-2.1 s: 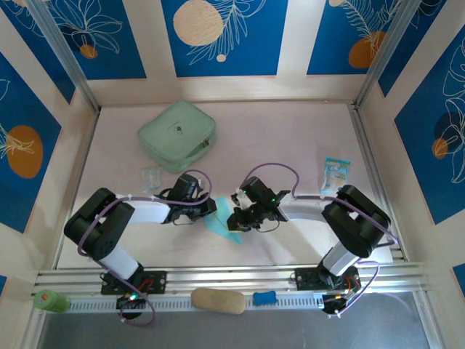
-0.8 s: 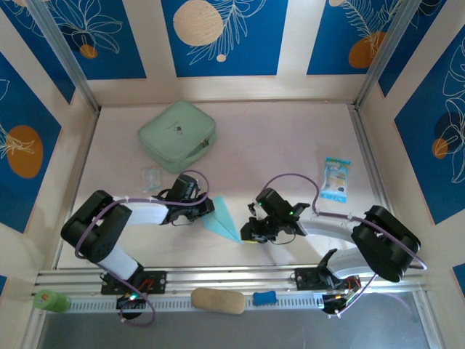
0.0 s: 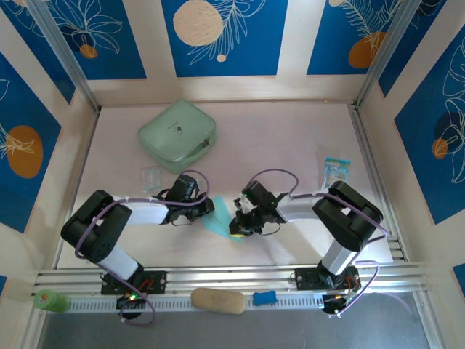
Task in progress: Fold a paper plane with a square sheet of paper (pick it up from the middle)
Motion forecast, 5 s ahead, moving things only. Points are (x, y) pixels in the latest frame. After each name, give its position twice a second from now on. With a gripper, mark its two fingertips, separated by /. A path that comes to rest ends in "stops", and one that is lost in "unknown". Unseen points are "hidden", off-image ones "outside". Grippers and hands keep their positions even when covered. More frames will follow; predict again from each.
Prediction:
robot's left gripper: (213, 208)/(213, 208) (213, 208)/(213, 208) (213, 207)/(214, 207) (226, 206)/(226, 206) (223, 214)/(223, 214) (209, 203)/(209, 203) (202, 197)/(202, 197) (217, 209)/(218, 209) stops
robot's right gripper: (231, 234)/(232, 234) (240, 241)/(241, 241) (233, 235)/(233, 235) (233, 235)/(233, 235) (233, 235)/(233, 235) (233, 235)/(233, 235) (234, 235)/(234, 235) (234, 235)/(234, 235) (236, 235)/(236, 235) (241, 237)/(246, 238) (243, 241)/(247, 242)

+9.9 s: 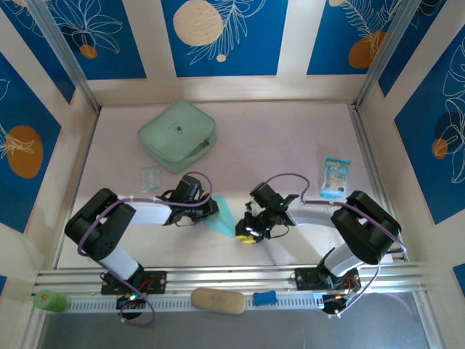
light blue folded paper: (221, 217) (220, 217) (220, 217) (219, 217) (219, 216) (219, 216) (230, 207) (242, 195) (245, 190) (232, 201) (229, 204)
robot's left gripper: (217, 210)/(217, 210) (217, 210)/(217, 210) (216, 209)/(216, 209) (216, 209)/(216, 209) (215, 210)/(215, 210) (215, 210)/(215, 210) (213, 205)/(218, 202) (205, 194)/(212, 190) (196, 196)/(203, 192) (181, 198)/(189, 192) (189, 200)/(194, 196)
robot's right gripper: (237, 236)/(243, 239) (237, 234)/(243, 236) (241, 238)/(247, 240) (241, 240)/(245, 242) (241, 238)/(245, 240) (243, 237)/(244, 238) (247, 228)/(247, 228) (270, 203)/(270, 203) (264, 207)/(264, 207) (240, 228)/(248, 218) (247, 215)/(247, 215)

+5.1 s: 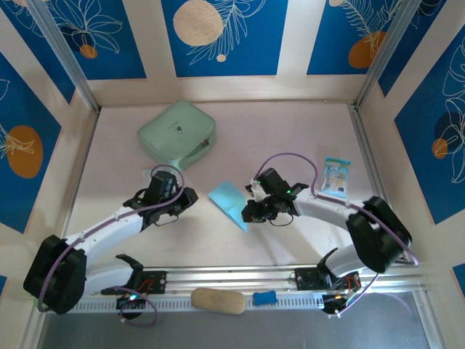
light blue folded paper: (229, 204) (230, 204) (235, 212) (237, 217) (236, 218) (238, 220) stops
robot's left gripper: (191, 200)/(195, 197) (194, 200)/(197, 198) (207, 196)/(210, 194) (214, 198)/(217, 196) (213, 201)/(215, 199) (220, 201)/(222, 200) (234, 208)/(235, 208) (232, 212)/(232, 212) stops
robot's right gripper: (244, 219)/(244, 219) (242, 229)/(242, 229) (236, 235)/(236, 235) (238, 219)/(239, 219) (239, 224)/(239, 224) (242, 219)/(242, 219) (253, 216)/(258, 220) (251, 219)/(258, 225) (249, 221)/(255, 225) stops

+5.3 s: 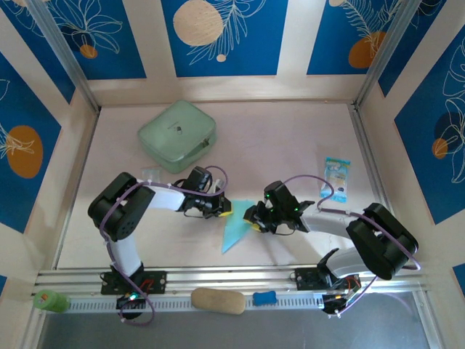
light blue folded paper: (238, 222) (238, 222) (237, 223) (238, 221) (242, 214) (244, 214) stops
robot's left gripper: (231, 211)/(231, 211) (231, 211)/(231, 211) (231, 211)/(231, 211) (228, 212)/(229, 212) (228, 209)/(234, 208) (237, 222)/(245, 230) (236, 226)/(242, 234) (236, 227)/(239, 230) (235, 228)/(237, 229) (236, 229)/(236, 229) (239, 230)/(239, 230)
robot's right gripper: (246, 219)/(251, 223) (245, 212)/(251, 216) (246, 210)/(250, 213) (247, 209)/(247, 209) (259, 203)/(259, 203) (261, 206)/(261, 206) (261, 205)/(261, 205) (261, 205)/(261, 205) (261, 204)/(261, 204) (261, 204)/(261, 204) (267, 202)/(271, 207)

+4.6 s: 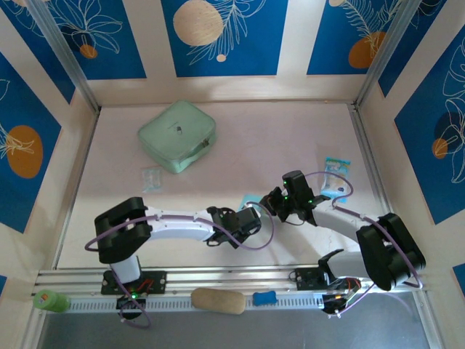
robot's right gripper: (261, 204)/(262, 205) (269, 201)/(274, 207) (269, 205)/(273, 209) (259, 213)/(260, 213) (252, 214)/(252, 214) (251, 208)/(252, 209) (251, 207)/(251, 207) (249, 210)/(250, 210) (245, 209)/(245, 209) stops

